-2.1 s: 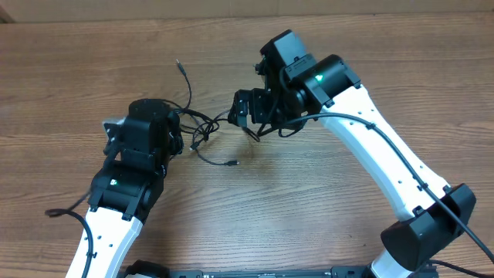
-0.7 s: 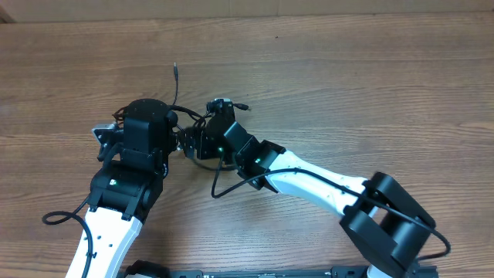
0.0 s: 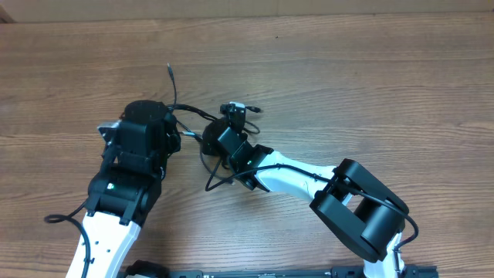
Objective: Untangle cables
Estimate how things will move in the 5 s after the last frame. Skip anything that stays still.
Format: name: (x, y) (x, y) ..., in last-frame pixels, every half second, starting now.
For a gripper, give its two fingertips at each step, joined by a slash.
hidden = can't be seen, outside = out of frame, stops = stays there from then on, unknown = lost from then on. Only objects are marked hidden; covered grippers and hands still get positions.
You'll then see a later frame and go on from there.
black cable: (193, 117) (189, 120) (196, 114) (222, 105) (243, 99) (247, 101) stops
thin wavy black cable: (194, 135) (185, 135) (182, 133) (183, 142) (187, 150) (195, 155) (201, 158) stops
black cable with silver plug: (202, 135) (197, 137) (201, 131) (221, 128) (238, 128) (243, 132) (247, 135) stops
robot's left gripper: (159, 106)/(159, 106) (129, 103)/(129, 103) (96, 106)/(96, 106) (103, 113)/(101, 107) (143, 115)/(145, 98) (163, 107)/(186, 86) (178, 95)/(217, 95) (184, 58)/(225, 67) (206, 61)/(240, 78) (211, 74)/(242, 90) (216, 94)/(238, 105)
robot's right gripper: (210, 129)/(215, 130) (225, 136)/(231, 137) (290, 121)/(295, 123) (321, 114)/(326, 118) (341, 111)/(346, 115) (357, 89)/(373, 104) (348, 86)/(375, 109) stops

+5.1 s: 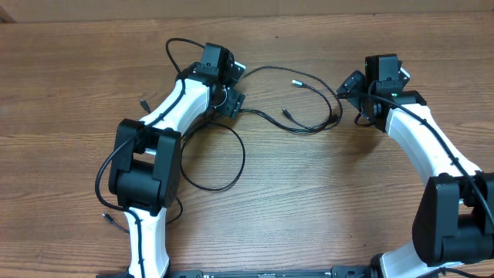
black cable: (251, 102) (251, 87) (235, 60) (189, 54) (143, 49) (94, 42) (60, 42) (67, 57) stops
thin wavy black cable: (201, 158) (201, 154) (197, 145) (188, 139) (178, 134) (171, 130) stops
black cable with silver plug: (247, 135) (248, 130) (243, 120) (232, 112) (221, 105) (214, 100) stops
robot's left gripper: (217, 96)/(237, 105) (226, 80)/(226, 80) outside outside outside outside outside (44, 55)/(50, 48) (34, 80)/(61, 53) outside/(14, 18) outside
robot's right gripper: (348, 87)/(375, 110) (348, 90)/(375, 114) (325, 93)/(349, 116) (298, 99)/(321, 119) (262, 95)/(286, 106) (256, 105)/(284, 115) (257, 104)/(285, 114) (259, 107)/(287, 116) stops

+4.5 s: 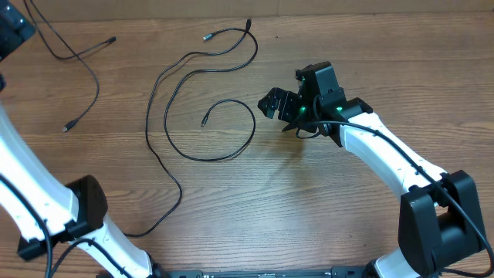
thin wavy black cable: (171, 130) (171, 130) (171, 130) (171, 130) (171, 130) (171, 130) (171, 130) (171, 130) (159, 119) (105, 120) (19, 166)
robot's left gripper: outside/(13, 19) outside outside (47, 76)/(93, 48) (95, 111)/(132, 90) (116, 105)/(155, 103) (126, 103)/(161, 111) (140, 106)/(158, 109) (149, 110)/(149, 110) (57, 32)/(57, 32) outside

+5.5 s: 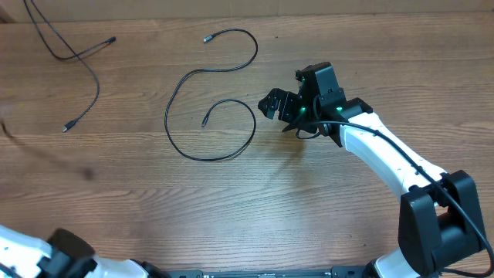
thin wavy black cable: (31, 148) (27, 114) (56, 127) (63, 141) (63, 148) stops
robot's left gripper: outside outside (15, 103)/(15, 103) (41, 129)/(42, 128) (30, 144)/(58, 119) (3, 118)/(44, 93) (27, 127)/(74, 106) (47, 170)/(108, 156) (69, 165)/(129, 159) (90, 162)/(118, 138) (97, 148)/(119, 125)
robot's right gripper: (261, 106)/(290, 116) (261, 106)/(290, 116) (261, 106)/(290, 116) (261, 106)/(290, 116) (261, 106)/(290, 116) (261, 106)/(290, 116) (259, 99)/(288, 108) (259, 98)/(288, 105) (304, 87)/(333, 100) (313, 84)/(342, 98) (313, 85)/(342, 99)

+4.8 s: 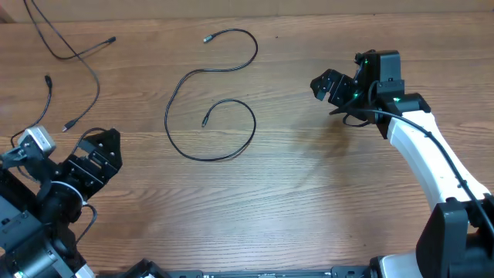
robot's left gripper: (91, 157)/(116, 132) (111, 143)/(140, 121) (147, 127)/(186, 110) (145, 92)/(185, 80) (155, 86)/(192, 81) (144, 88)/(182, 89) (144, 87)/(182, 87) (147, 83)/(185, 83) (157, 92)/(192, 93) (159, 95)/(193, 97) (163, 93)/(197, 94)

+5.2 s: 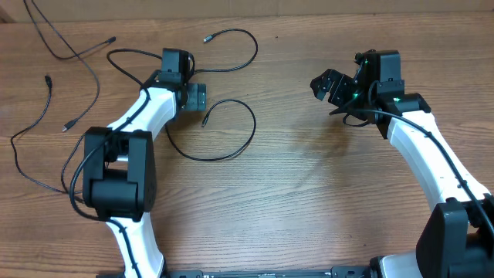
black cable with silver plug: (214, 100) (219, 99) (220, 101) (220, 101) (220, 101) (220, 101) (220, 101) (216, 99) (185, 83) (154, 67) (135, 58)
robot's left gripper: (164, 97)/(197, 98) (179, 99)/(179, 99) (170, 97)/(170, 97) (112, 77)/(113, 77) (72, 66)/(73, 66) (87, 62)/(111, 58) (163, 79)/(186, 81) (174, 85)/(190, 87) (184, 90)/(184, 90) (125, 39)/(126, 39) outside

